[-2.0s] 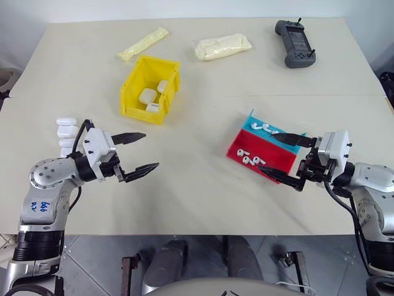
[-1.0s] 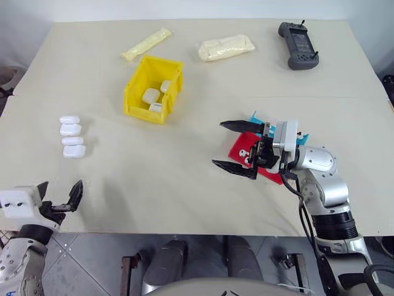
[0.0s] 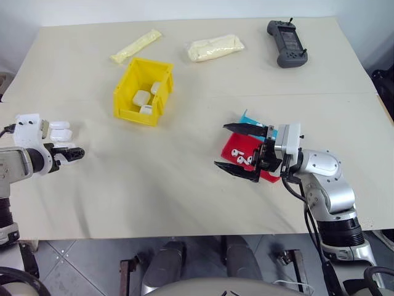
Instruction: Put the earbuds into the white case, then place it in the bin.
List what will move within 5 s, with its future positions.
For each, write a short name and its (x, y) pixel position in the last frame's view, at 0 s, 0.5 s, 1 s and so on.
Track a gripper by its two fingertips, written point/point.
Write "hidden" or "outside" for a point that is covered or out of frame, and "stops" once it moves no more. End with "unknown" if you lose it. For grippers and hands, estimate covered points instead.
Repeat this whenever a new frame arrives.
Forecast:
white earbud charging case: (65, 152) (66, 153) (94, 145) (128, 135) (168, 139) (193, 153) (212, 165) stops
left gripper: (67, 154)/(84, 152) (71, 158)/(86, 158) (96, 147)/(112, 153) (127, 134)/(144, 147) (164, 133)/(181, 153) (190, 143)/(204, 170) (209, 152)/(222, 184) (208, 153)/(220, 185) (206, 152)/(219, 183) (207, 151)/(220, 182) (208, 150)/(221, 182)
right gripper: (223, 126)/(214, 162) (224, 126)/(214, 162) (238, 124)/(224, 158) (255, 121)/(237, 152) (274, 125)/(257, 156) (278, 140)/(263, 171) (275, 152)/(262, 183) (261, 155)/(251, 168) (259, 157)/(254, 164) stops

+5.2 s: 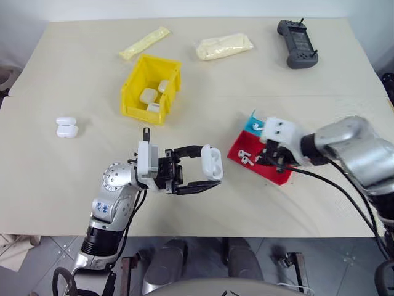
white earbud charging case: (212, 163) (213, 161) (215, 156) (215, 155) (213, 154) (213, 153) (213, 154) (214, 160) (217, 165) stops
white earbud: (259, 159) (249, 138) (231, 129) (220, 136) (216, 141) (218, 142) (221, 145) (221, 149) (224, 154) (223, 156) (220, 159)
left gripper: (209, 149)/(222, 181) (210, 149)/(222, 180) (212, 146)/(224, 176) (212, 146)/(224, 175) (210, 146)/(223, 173) (210, 144)/(222, 171) (210, 144)/(222, 172) (212, 150)/(222, 179) (215, 154)/(225, 184) (214, 156)/(224, 185) (214, 157)/(224, 187)
right gripper: (259, 157)/(256, 162) (248, 131)/(243, 140) (231, 120)/(225, 131) (221, 128)/(215, 138) (217, 133)/(212, 142) (219, 134)/(214, 144) (222, 137)/(217, 147) (221, 142)/(218, 152) (224, 147)/(222, 157) (222, 149)/(220, 159) (219, 152)/(217, 163)

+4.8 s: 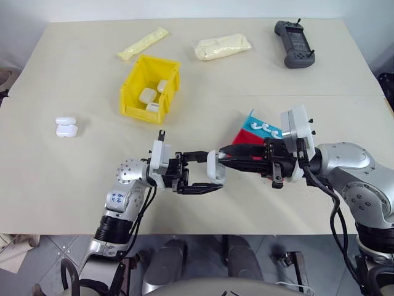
white earbud charging case: (216, 167) (217, 169) (214, 163) (210, 157) (211, 157) (215, 157) stops
white earbud: (220, 157) (220, 162) (217, 157) (213, 150) (213, 150) (217, 150) stops
left gripper: (214, 157)/(223, 186) (215, 158)/(225, 187) (211, 152)/(222, 181) (208, 147)/(219, 176) (208, 147)/(220, 175) (212, 148)/(225, 174) (214, 148)/(227, 173) stops
right gripper: (219, 150)/(217, 160) (219, 155)/(217, 166) (236, 153)/(232, 179) (291, 155)/(277, 179) (320, 149)/(301, 168) (295, 128)/(282, 147) (274, 121)/(268, 139) (275, 128)/(273, 134) (275, 128)/(273, 134) (272, 126)/(270, 135) (275, 123)/(275, 138)

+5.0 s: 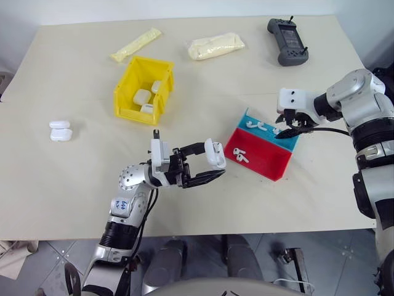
white earbud charging case: (215, 154) (215, 154) (214, 154) (214, 154) (218, 151) (221, 146) (222, 142) (223, 144) (220, 136) (207, 134) (205, 135)
white earbud: (216, 148) (216, 148) (215, 147) (215, 147) (220, 145) (223, 140) (224, 136) (225, 138) (223, 129) (210, 128) (207, 129)
white earbud: (278, 132) (278, 132) (276, 131) (275, 128) (259, 126) (238, 132) (231, 139) (229, 144) (229, 137) (212, 156) (196, 116)
left gripper: (212, 146)/(225, 171) (212, 146)/(225, 171) (211, 146)/(224, 170) (211, 146)/(224, 171) (214, 143)/(228, 169) (217, 138)/(230, 164) (218, 135)/(232, 161) (220, 137)/(233, 163) (216, 129)/(231, 153) (203, 130)/(218, 151) (201, 131)/(216, 152)
right gripper: (275, 123)/(275, 138) (276, 123)/(275, 138) (274, 126)/(273, 134) (273, 125)/(272, 132) (259, 120)/(256, 128) (238, 126)/(234, 133) (232, 133)/(228, 140) (229, 139)/(225, 146) (229, 146)/(223, 157) (252, 142)/(247, 159) (286, 137)/(273, 157)

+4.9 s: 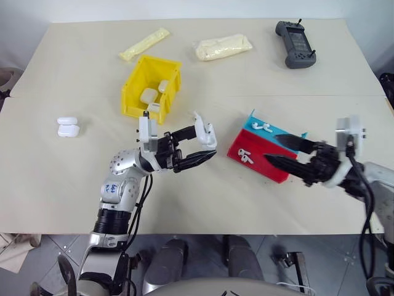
white earbud charging case: (206, 134) (201, 139) (200, 141) (200, 142) (200, 142) (200, 141) (202, 138) (206, 133) (209, 130) stops
white earbud: (208, 128) (204, 132) (202, 134) (201, 136) (201, 135) (201, 135) (204, 132) (208, 127) (212, 124) stops
white earbud: (197, 116) (192, 117) (193, 117) (190, 117) stops
white earbud: (267, 128) (264, 128) (265, 127) (263, 126) (259, 125) (259, 124) (263, 121) (257, 117) (231, 120) (220, 127) (218, 132)
left gripper: (202, 130)/(217, 152) (198, 134)/(212, 155) (196, 136)/(211, 157) (196, 138)/(212, 158) (196, 137)/(212, 158) (196, 136)/(212, 157) (199, 134)/(214, 155) (203, 129)/(218, 150) (206, 125)/(221, 147) stops
right gripper: (274, 136)/(263, 155) (334, 140)/(312, 161) (292, 118)/(277, 140) (265, 112)/(257, 134) (258, 118)/(255, 129) (258, 119)/(256, 127) (264, 117)/(261, 124) (258, 113)/(254, 121) (232, 114)/(227, 123) (221, 122)/(216, 129) (219, 126)/(214, 134)

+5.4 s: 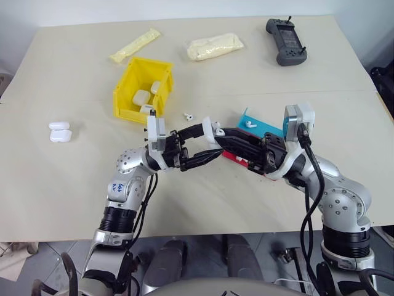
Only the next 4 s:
white earbud charging case: (212, 133) (213, 125) (203, 148) (210, 153) (212, 153) (151, 128) (136, 85) (146, 93) (154, 97)
left gripper: (209, 128)/(224, 150) (209, 121)/(225, 142) (200, 139)/(209, 163) (209, 143)/(216, 168) (210, 143)/(218, 168) (144, 125)/(163, 136) (126, 85)/(148, 90) (130, 81)/(153, 93) (116, 142)/(136, 163)
right gripper: (219, 129)/(214, 138) (221, 131)/(211, 151) (244, 139)/(237, 153) (211, 150)/(210, 156) (230, 150)/(230, 154) (252, 128)/(238, 151) (250, 118)/(230, 146) (249, 119)/(228, 146) (254, 128)/(237, 155)

